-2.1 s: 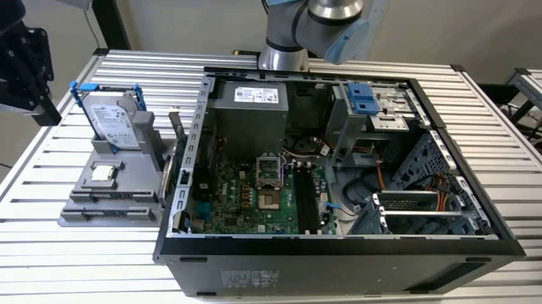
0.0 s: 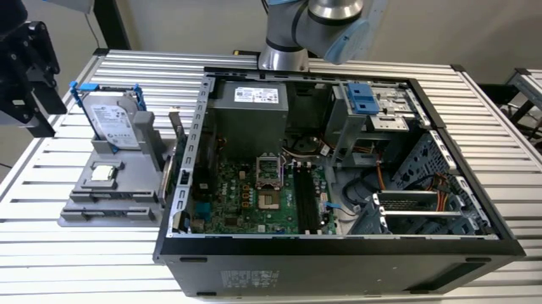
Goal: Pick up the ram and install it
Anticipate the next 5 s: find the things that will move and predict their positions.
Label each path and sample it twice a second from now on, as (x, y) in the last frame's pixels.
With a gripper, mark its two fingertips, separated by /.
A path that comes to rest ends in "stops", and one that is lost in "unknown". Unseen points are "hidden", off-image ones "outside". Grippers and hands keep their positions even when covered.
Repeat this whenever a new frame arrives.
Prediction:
gripper: (60, 92)/(34, 140) (63, 91)/(39, 140) (66, 95)/(43, 143) (70, 100)/(46, 149) (71, 103)/(48, 151) (74, 107)/(51, 156) (77, 112)/(54, 160) (80, 117)/(57, 165) (82, 121)/(60, 169) (84, 125)/(62, 173) (85, 128)/(63, 175)

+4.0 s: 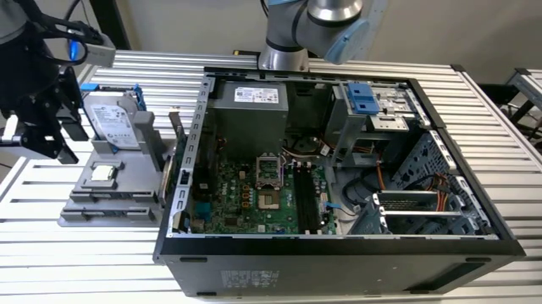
gripper: (82, 121)/(60, 169) (84, 125)/(62, 173) (85, 128)/(63, 175) (87, 132)/(66, 179) (89, 135)/(68, 182) (90, 139)/(70, 186) (92, 144)/(72, 191) (93, 149)/(73, 196) (93, 156)/(74, 204) (93, 163)/(74, 211) (94, 166)/(75, 215)

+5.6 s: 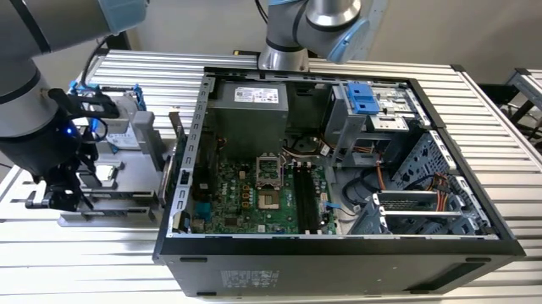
gripper: (95, 170)/(76, 218) (96, 174)/(78, 221) (97, 176)/(79, 224) (98, 179)/(80, 226) (99, 181)/(82, 228) (100, 182)/(83, 229) (101, 182)/(84, 229) stops

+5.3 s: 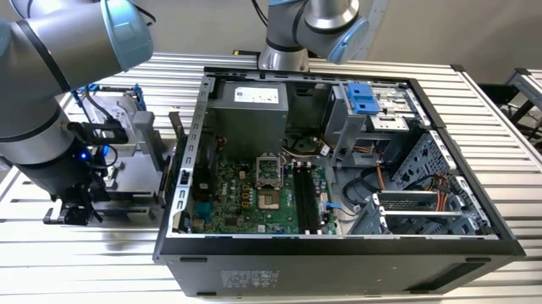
gripper: (104, 185)/(86, 231) (104, 185)/(85, 231) (104, 186)/(85, 232) (104, 186)/(85, 232) (104, 186)/(85, 232) (103, 186)/(86, 232) (103, 186)/(86, 232) (98, 211)/(98, 211) stops

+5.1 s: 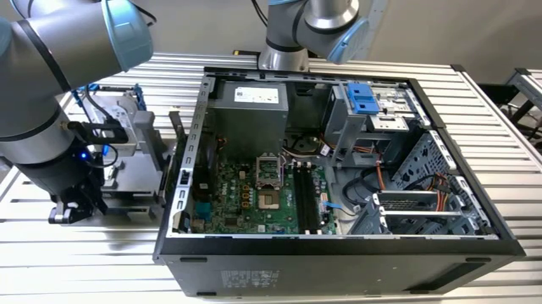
RAM stick: (107, 211) (105, 209) (102, 207) (99, 203) (97, 200) (94, 197) (92, 193) (90, 190) (87, 186) (85, 182) (82, 176)
gripper: (98, 211)/(98, 211) (96, 209)/(96, 209) (94, 206)/(94, 206) (92, 203)/(92, 203) (89, 200)/(89, 200) (86, 196)/(86, 196) (83, 192)/(83, 192) (80, 188)/(80, 188) (77, 184)/(77, 184) (74, 180)/(74, 180) (70, 175)/(70, 175)

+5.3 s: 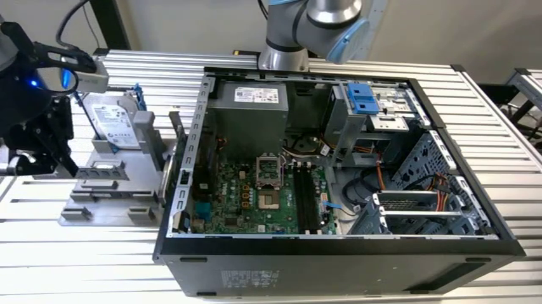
RAM stick: (80, 173) (75, 168) (70, 162) (64, 155) (59, 149) (55, 144) (52, 140) (49, 136) (51, 136) (56, 136) (68, 136)
gripper: (68, 171)/(68, 171) (63, 166)/(63, 166) (59, 159)/(59, 159) (54, 152)/(54, 152) (48, 145)/(48, 145) (43, 138)/(43, 138) (39, 133)/(39, 133) (39, 133)/(39, 133) (40, 133)/(40, 133) (48, 133)/(48, 133) (59, 133)/(59, 133)

